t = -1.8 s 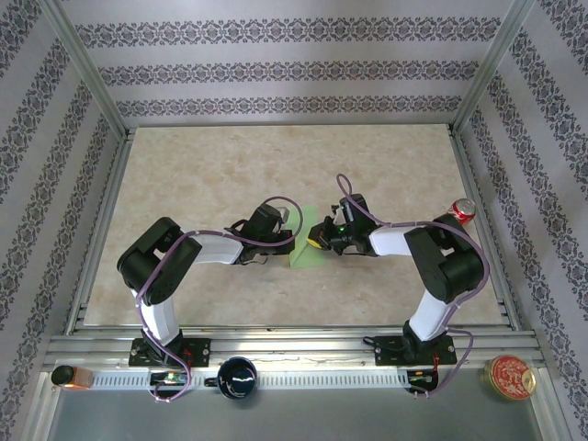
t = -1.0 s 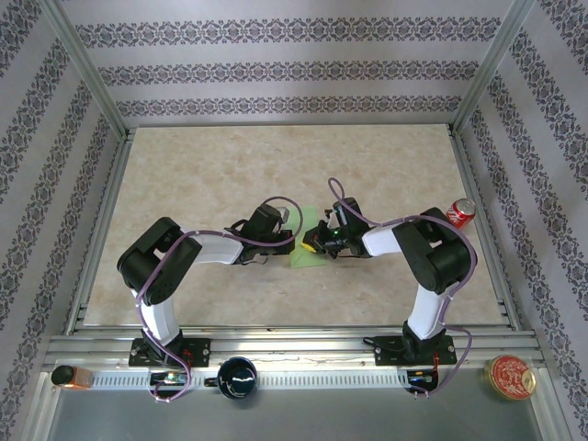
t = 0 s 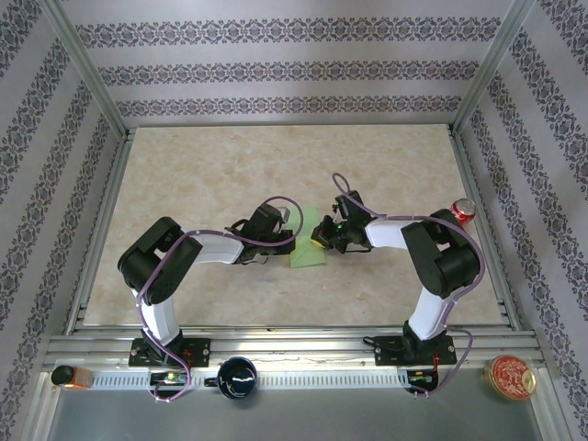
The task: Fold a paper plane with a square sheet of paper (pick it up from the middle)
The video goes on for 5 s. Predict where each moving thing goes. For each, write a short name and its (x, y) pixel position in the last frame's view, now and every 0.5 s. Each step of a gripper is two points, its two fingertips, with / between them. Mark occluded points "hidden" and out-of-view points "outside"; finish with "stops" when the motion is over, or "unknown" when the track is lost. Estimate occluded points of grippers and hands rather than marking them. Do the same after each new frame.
robot's left gripper: (293, 243)/(293, 243) (293, 243)/(294, 243) (294, 243)/(294, 243) (294, 244)/(294, 244) (294, 244)/(294, 244) (294, 244)/(294, 244) (290, 245)/(294, 245) (300, 243)/(300, 243) (306, 253)/(306, 253) (305, 256)/(305, 256) (302, 260)/(302, 260)
robot's right gripper: (312, 238)/(313, 239) (314, 232)/(315, 232) (325, 230)/(325, 230) (314, 232)/(314, 233) (310, 241)/(310, 242) stops

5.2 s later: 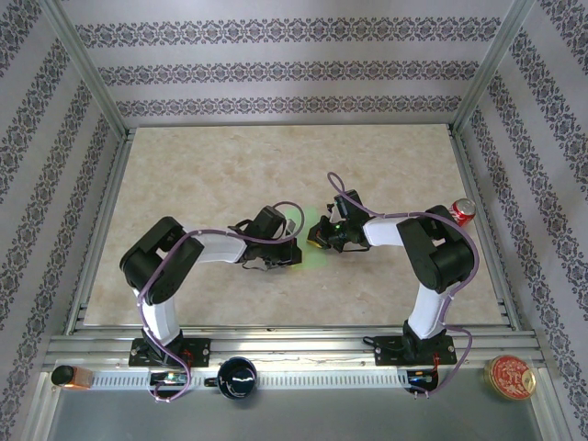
robot's left gripper: (301, 261)/(301, 261) (292, 270)/(293, 270) (302, 253)/(302, 253) (302, 255)/(302, 255) (301, 257)/(301, 257) (300, 257)/(300, 257) (299, 258)/(300, 258) (299, 258)/(300, 258) (299, 258)/(299, 258) (311, 245)/(312, 245) (307, 254)/(307, 254)
robot's right gripper: (309, 239)/(309, 239) (309, 239)/(309, 240) (309, 239)/(309, 240) (308, 239)/(309, 240) (307, 237)/(307, 237) (306, 243)/(307, 243) (320, 233)/(321, 233) (314, 234)/(314, 235) (315, 239)/(315, 239) stops

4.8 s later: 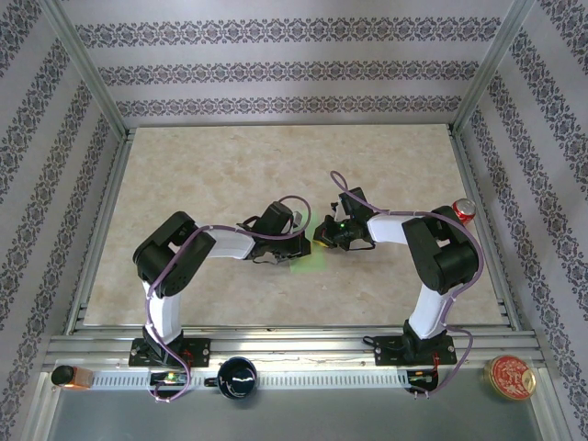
robot's left gripper: (310, 252)/(310, 252) (303, 259)/(303, 259) (288, 275)/(288, 275) (296, 256)/(296, 256) (295, 262)/(295, 262) (295, 262)/(296, 262) (295, 262)/(296, 262) (296, 243)/(296, 243) (291, 247)/(291, 247) stops
robot's right gripper: (315, 239)/(315, 239) (312, 241)/(313, 242) (312, 241)/(313, 242) (312, 241)/(313, 241) (312, 240)/(312, 240) (305, 246)/(305, 246) (323, 231)/(323, 232) (318, 245)/(321, 247) (315, 260)/(320, 263) (312, 264)/(318, 268) (305, 250)/(312, 255)

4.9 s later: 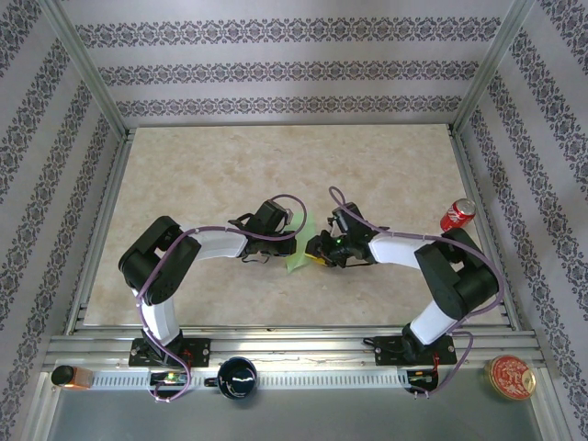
light green folded paper: (301, 242) (301, 242) (301, 243) (302, 243) (315, 234) (339, 222) (327, 233) (304, 243) stops
robot's left gripper: (293, 248)/(293, 248) (293, 249)/(294, 249) (294, 249)/(294, 249) (295, 251)/(295, 251) (281, 234)/(292, 234) (250, 223)/(269, 220) (211, 227)/(229, 219) (225, 237)/(240, 230) (268, 240)/(276, 236) (280, 239)/(288, 234) (286, 241)/(294, 237)
robot's right gripper: (306, 253)/(312, 257) (307, 242)/(314, 249) (310, 244)/(314, 247) (310, 241)/(311, 242) (317, 228)/(317, 228) (348, 214)/(349, 214) (321, 230)/(321, 229) (282, 239)/(292, 238) (315, 239)/(316, 240) (316, 246)/(317, 246) (316, 245)/(316, 246)

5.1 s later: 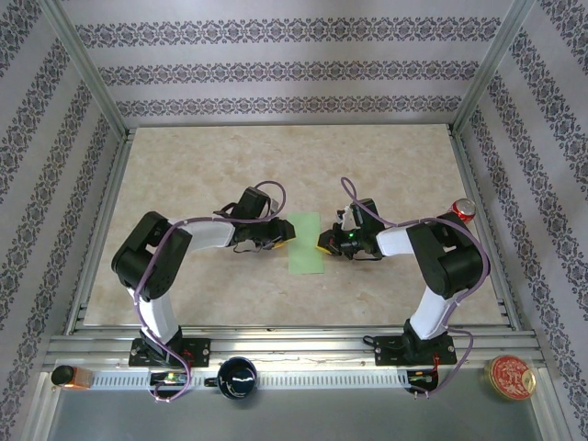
robot's left gripper: (287, 241)/(294, 237) (286, 243)/(294, 239) (287, 245)/(294, 242) (287, 245)/(295, 241) (288, 244)/(293, 241) (288, 239)/(295, 235) (289, 236)/(296, 232) (291, 234)/(297, 230) (296, 232)/(301, 228) stops

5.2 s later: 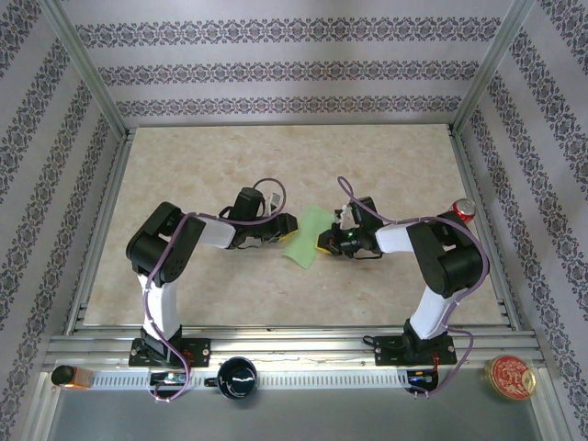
light green folded paper: (310, 237) (313, 235) (314, 234) (315, 233) (308, 242) (303, 249) stops
robot's left gripper: (293, 231)/(299, 227) (289, 242)/(296, 238) (284, 245)/(291, 241) (271, 238)/(280, 235) (260, 238)/(270, 235) (270, 248)/(280, 245) (275, 251)/(285, 247) (278, 252)/(288, 248) (279, 251)/(289, 247) (281, 253)/(291, 249) (287, 256)/(295, 252)
robot's right gripper: (316, 245)/(317, 246) (324, 243)/(325, 243) (327, 229)/(328, 229) (325, 220)/(326, 220) (304, 233)/(305, 233) (319, 231)/(320, 232) (314, 241)/(315, 242) (315, 242)/(316, 242) (312, 262)/(313, 262) (318, 269)/(318, 269) (318, 268)/(318, 269)

